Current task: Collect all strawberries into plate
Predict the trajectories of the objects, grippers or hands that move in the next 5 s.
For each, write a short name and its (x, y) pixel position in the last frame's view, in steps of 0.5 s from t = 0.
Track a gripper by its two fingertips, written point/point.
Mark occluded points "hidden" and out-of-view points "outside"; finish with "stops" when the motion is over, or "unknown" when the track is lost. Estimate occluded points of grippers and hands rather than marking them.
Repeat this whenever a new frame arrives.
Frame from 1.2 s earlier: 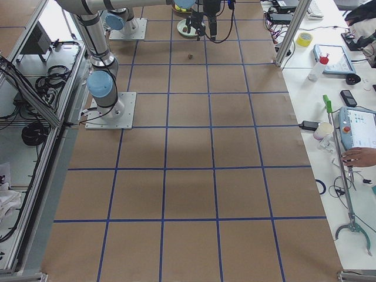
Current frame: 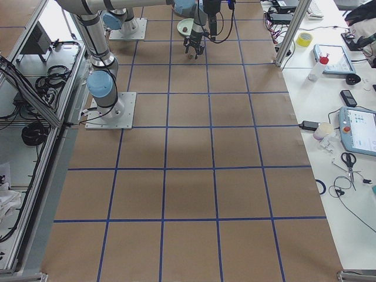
small red strawberry: (190, 56) (191, 50) (192, 44) (194, 38) (195, 35) (197, 31) stops
robot's left gripper: (186, 53)/(195, 59) (188, 56)/(192, 58) (191, 50)/(194, 52) (191, 33)/(193, 36) (189, 22)/(192, 25) (186, 21)/(187, 24) (187, 22)/(188, 25) (189, 24)/(191, 27) (189, 20)/(193, 27) (192, 11)/(196, 20) outside/(202, 5)

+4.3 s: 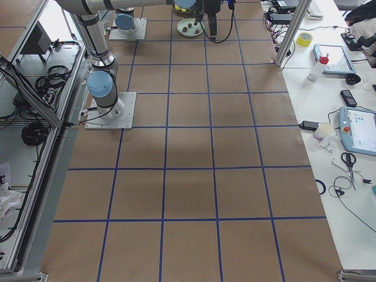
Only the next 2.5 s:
robot's left gripper: (190, 16)/(194, 25) (195, 1)/(200, 9) outside/(203, 2) outside outside outside

